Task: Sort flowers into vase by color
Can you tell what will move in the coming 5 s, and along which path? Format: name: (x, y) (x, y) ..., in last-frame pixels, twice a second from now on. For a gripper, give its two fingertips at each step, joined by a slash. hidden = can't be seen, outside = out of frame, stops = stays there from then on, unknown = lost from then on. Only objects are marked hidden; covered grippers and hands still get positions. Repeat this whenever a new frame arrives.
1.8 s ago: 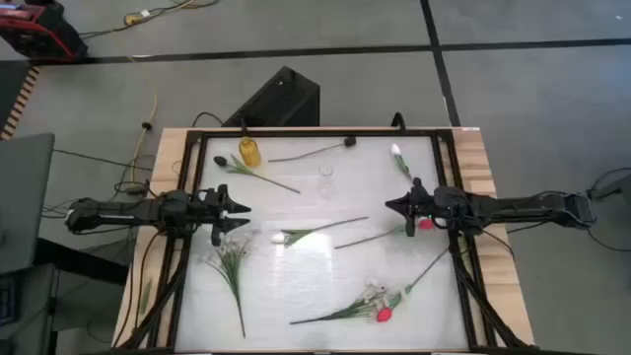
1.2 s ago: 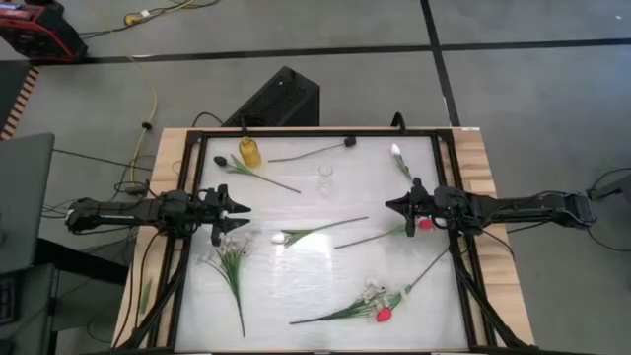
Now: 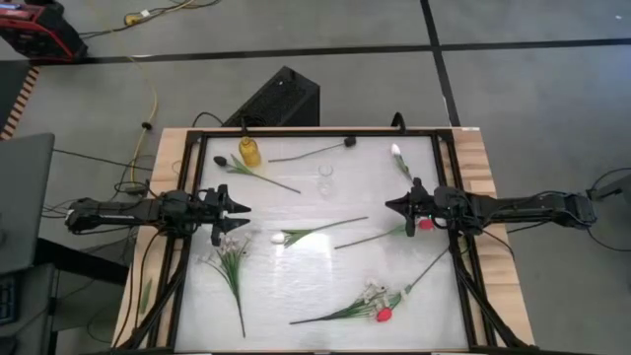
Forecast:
black tulip with green leaves: (253, 174) (253, 174) (253, 174) (253, 174) (253, 174) (253, 174) (253, 174) (253, 181) (253, 199) (251, 202) (245, 200)
robot's left gripper: (251, 211)/(250, 221) (251, 211)/(250, 219) (250, 203)/(251, 210) (252, 197)/(252, 204) (273, 178)/(276, 187) (274, 170)/(272, 178) (270, 176)/(267, 184) (266, 186)/(266, 186) (269, 202)/(269, 202) (266, 194)/(266, 194) (248, 202)/(248, 202)
robot's right gripper: (386, 205)/(386, 203) (386, 205)/(386, 203) (384, 201)/(385, 200) (383, 205)/(383, 204) (378, 205)/(379, 204) (377, 212)/(377, 210) (377, 214)/(377, 213) (377, 214)/(377, 213) (377, 214)/(377, 213) (377, 222)/(377, 220) (377, 222)/(377, 221)

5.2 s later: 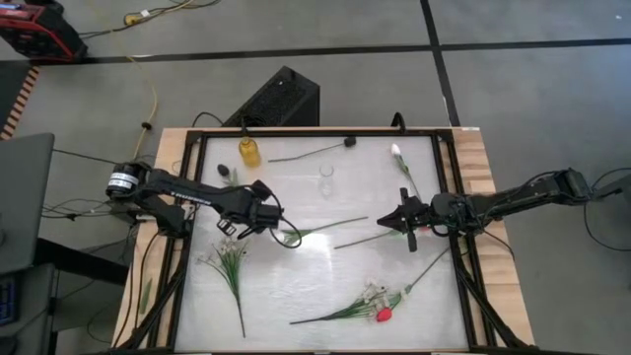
black tulip with green leaves: (243, 200) (243, 200) (243, 200) (243, 200) (243, 200) (246, 195) (252, 186) (276, 194) (286, 199) stops
yellow glass vase: (249, 152) (249, 152) (249, 152) (249, 152) (249, 152) (249, 152) (251, 150) (261, 147) stops
robot's left gripper: (248, 206)/(247, 206) (245, 204)/(252, 213) (247, 208)/(258, 207) (249, 211)/(258, 208) (243, 215)/(249, 213) (247, 206)/(247, 206) (261, 192)/(261, 192) (260, 168)/(260, 168) (274, 196)/(275, 196) (287, 196)/(296, 197) (297, 194)/(297, 206)

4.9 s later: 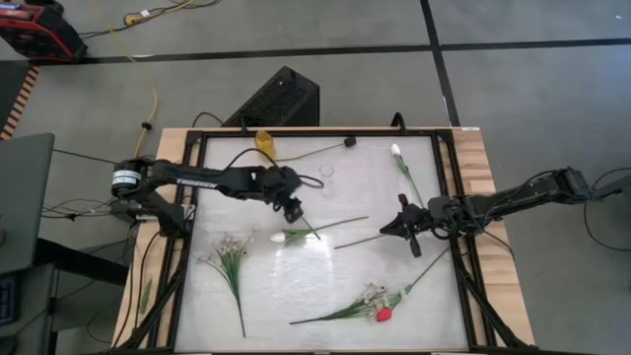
black tulip with green leaves: (286, 199) (286, 199) (286, 199) (282, 196) (267, 172) (246, 130) (228, 114) (218, 106) stops
robot's left gripper: (297, 193)/(301, 203) (293, 195)/(288, 206) (285, 201)/(281, 207) (279, 203)/(279, 203) (272, 170)/(272, 170) (254, 132)/(254, 132) (230, 112)/(230, 112) (221, 106)/(221, 106) stops

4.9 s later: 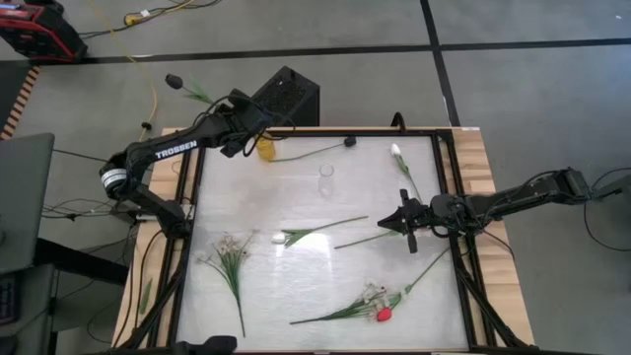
black tulip with green leaves: (217, 105) (221, 108) (222, 106) (234, 113) (277, 168) (312, 225) (315, 225) (316, 223) (317, 217) (317, 211) (313, 203)
robot's left gripper: (220, 106)/(220, 106) (227, 110)/(227, 110) (226, 104)/(226, 104) (241, 110)/(241, 110) (272, 152)/(272, 152) (290, 197)/(290, 197) (314, 218)/(310, 223) (319, 212)/(312, 215) (318, 216)/(311, 217) (316, 205)/(316, 205) (307, 180)/(307, 180)
robot's right gripper: (378, 224)/(378, 223) (378, 224)/(378, 223) (378, 224)/(378, 223) (378, 224)/(378, 223) (377, 223)/(376, 221) (368, 231)/(367, 228) (366, 235)/(366, 232) stops

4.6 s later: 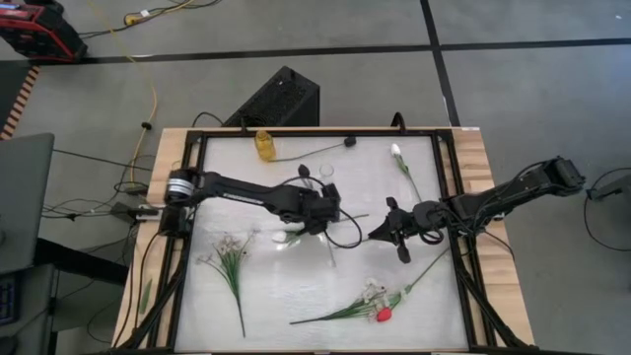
black tulip with green leaves: (317, 210) (311, 201) (306, 192) (301, 185) (302, 190) (303, 195) (319, 183) (334, 163) (319, 168) (312, 171) (309, 171)
robot's left gripper: (317, 198)/(317, 199) (301, 174)/(301, 174) (299, 178)/(299, 178) (300, 190)/(300, 190) (297, 198)/(297, 198) (298, 188)/(300, 191) (267, 144)/(271, 152) (289, 163)/(290, 174) (312, 179)/(312, 189) (306, 184)/(305, 194) (310, 184)/(309, 194)
robot's right gripper: (369, 238)/(369, 235) (364, 233)/(364, 230) (339, 189)/(339, 187) (314, 175)/(312, 172) (305, 176)/(303, 176) (305, 183)/(305, 183) (310, 179)/(310, 179) (321, 176)/(320, 176) (305, 186)/(305, 185) (303, 184)/(302, 184) (300, 181)/(300, 181)

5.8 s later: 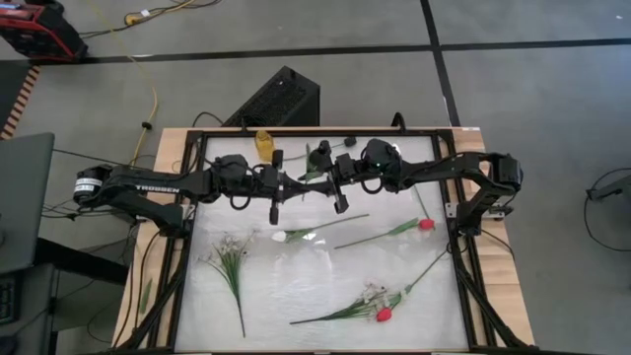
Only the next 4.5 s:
black tulip with green leaves: (311, 170) (293, 142) (275, 115) (257, 88) (259, 91) (260, 94) (264, 99) (263, 112) stops
robot's left gripper: (310, 189)/(310, 189) (306, 170)/(306, 170) (273, 112)/(273, 112) (262, 108)/(262, 108) (260, 110)/(260, 110) (265, 112)/(265, 112) (265, 118)/(265, 118) (264, 123)/(265, 124) (263, 132)/(268, 138) (271, 152)/(276, 161)
robot's right gripper: (301, 185)/(299, 177) (323, 185)/(320, 170) (352, 202)/(351, 189) (369, 216)/(366, 203) stops

